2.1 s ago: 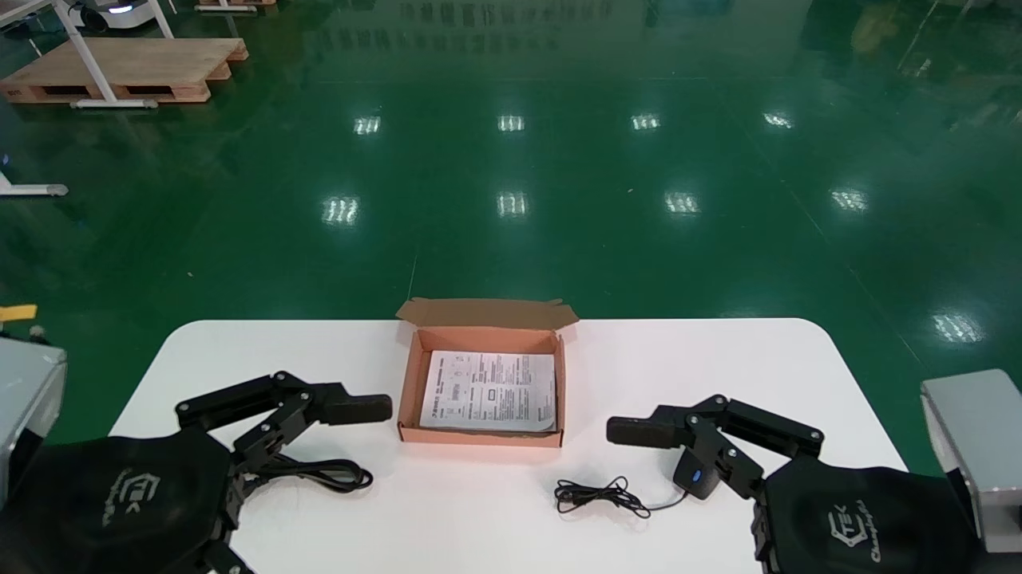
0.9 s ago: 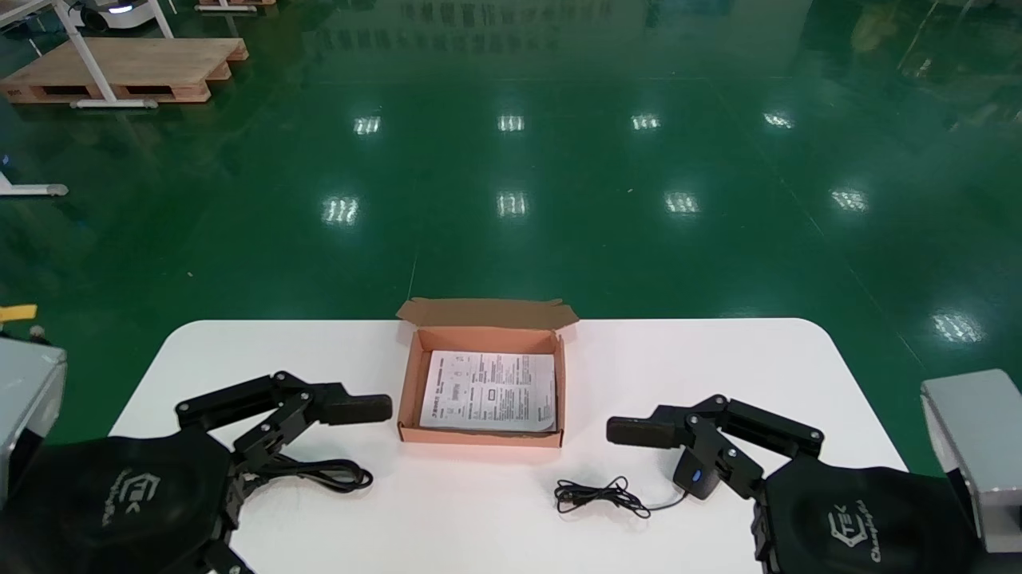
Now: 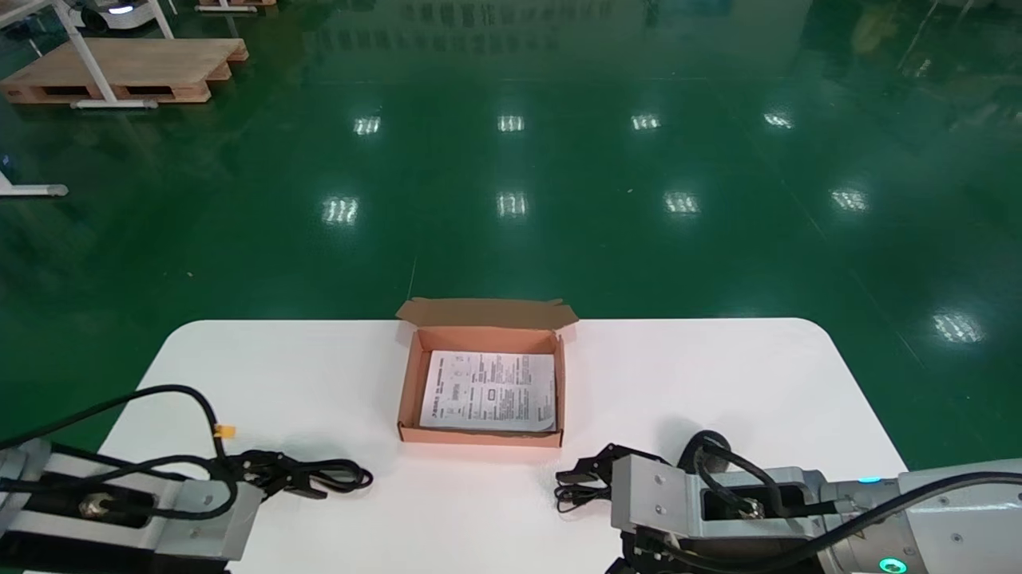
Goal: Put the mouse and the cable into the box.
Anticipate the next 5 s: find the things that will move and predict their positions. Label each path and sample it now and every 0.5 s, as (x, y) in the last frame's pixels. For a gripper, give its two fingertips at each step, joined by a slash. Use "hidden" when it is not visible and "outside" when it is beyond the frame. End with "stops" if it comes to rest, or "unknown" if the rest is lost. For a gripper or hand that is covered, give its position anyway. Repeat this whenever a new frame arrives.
robot's left gripper: outside/(311, 514) (283, 546)/(311, 472) (280, 510)/(303, 448) (294, 498)/(315, 438) (295, 498)/(316, 438) (295, 498)/(315, 439) (295, 498)/(315, 439) (295, 498)/(315, 439) (295, 498)/(315, 440) (300, 491)/(315, 445) (306, 479)/(314, 457)
robot's right gripper: outside/(566, 495) outside/(551, 500) outside/(542, 501) outside/(553, 498) (560, 566)/(565, 489) (578, 536)/(580, 471) (587, 530)/(589, 466) (592, 532)/(594, 468) (595, 526)/(598, 465) (593, 520)/(595, 471) (591, 508)/(592, 484)

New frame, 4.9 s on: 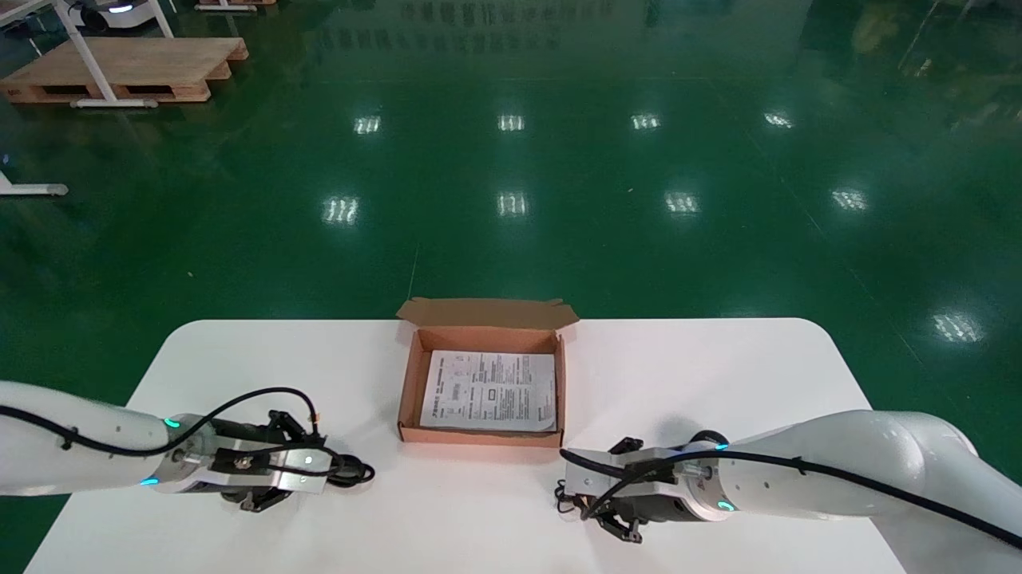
black bundled power cable: (302, 469) (302, 468) (297, 415) (430, 347) (485, 332) (487, 352) (488, 372) (487, 379) (500, 399) stops
black wired mouse: (698, 467) (698, 467) (690, 462) (692, 333) (693, 288) (692, 300) (692, 312) (723, 338) (703, 339) (675, 353) (574, 374)
robot's left gripper: (305, 482)/(314, 455) (309, 473)/(312, 463) (327, 416)/(329, 408) (461, 337)/(462, 329) (488, 335)/(489, 327) (499, 364)/(501, 358) (488, 372)/(491, 365) (487, 375)/(492, 362) (472, 368)/(481, 338) (350, 296)/(350, 247) (309, 287)/(305, 234)
robot's right gripper: (591, 511)/(593, 481) (591, 501)/(591, 491) (621, 432)/(622, 426) (703, 263)/(706, 257) (712, 241)/(715, 236) (712, 242)/(715, 237) (712, 242)/(715, 237) (712, 242)/(715, 237) (708, 244)/(711, 238) (665, 253)/(667, 247) (524, 268)/(525, 262)

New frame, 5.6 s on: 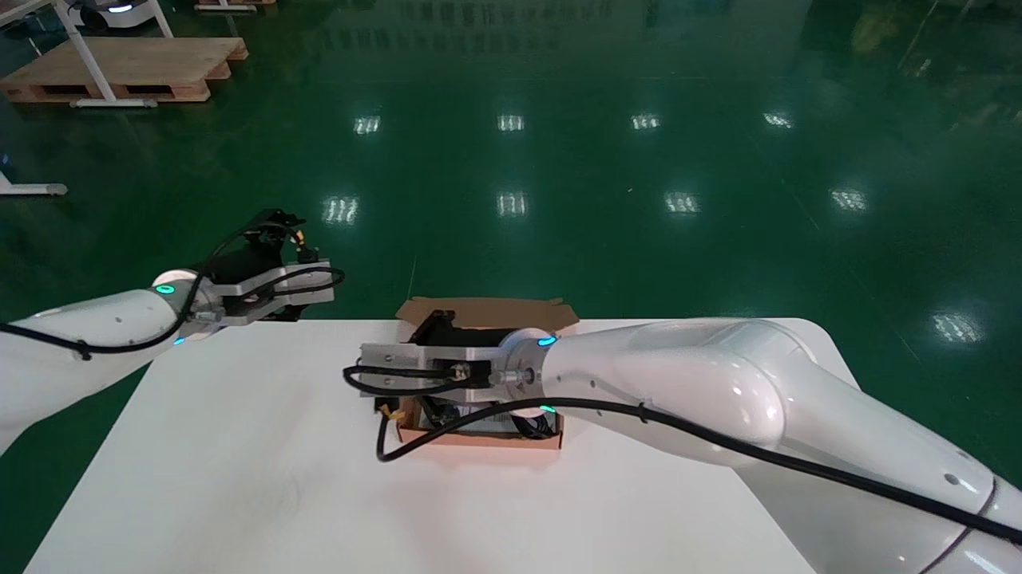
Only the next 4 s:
black wired mouse: (453, 400) (460, 402) (467, 404) (472, 406) stops
robot's left gripper: (308, 289)/(304, 235) (306, 289)/(302, 235) (307, 290)/(303, 236) (307, 290)/(303, 236) (307, 291)/(303, 236) (332, 329)/(318, 275) (375, 372)/(351, 316) (407, 405)/(380, 339) (400, 488)/(386, 384)
robot's right gripper: (434, 348)/(434, 342) (474, 343)/(475, 337) (472, 346)/(475, 332) (472, 345)/(479, 309) (476, 337)/(488, 284) (500, 396)/(522, 339) (512, 452)/(541, 393) (528, 488)/(557, 416) (584, 554)/(600, 436)

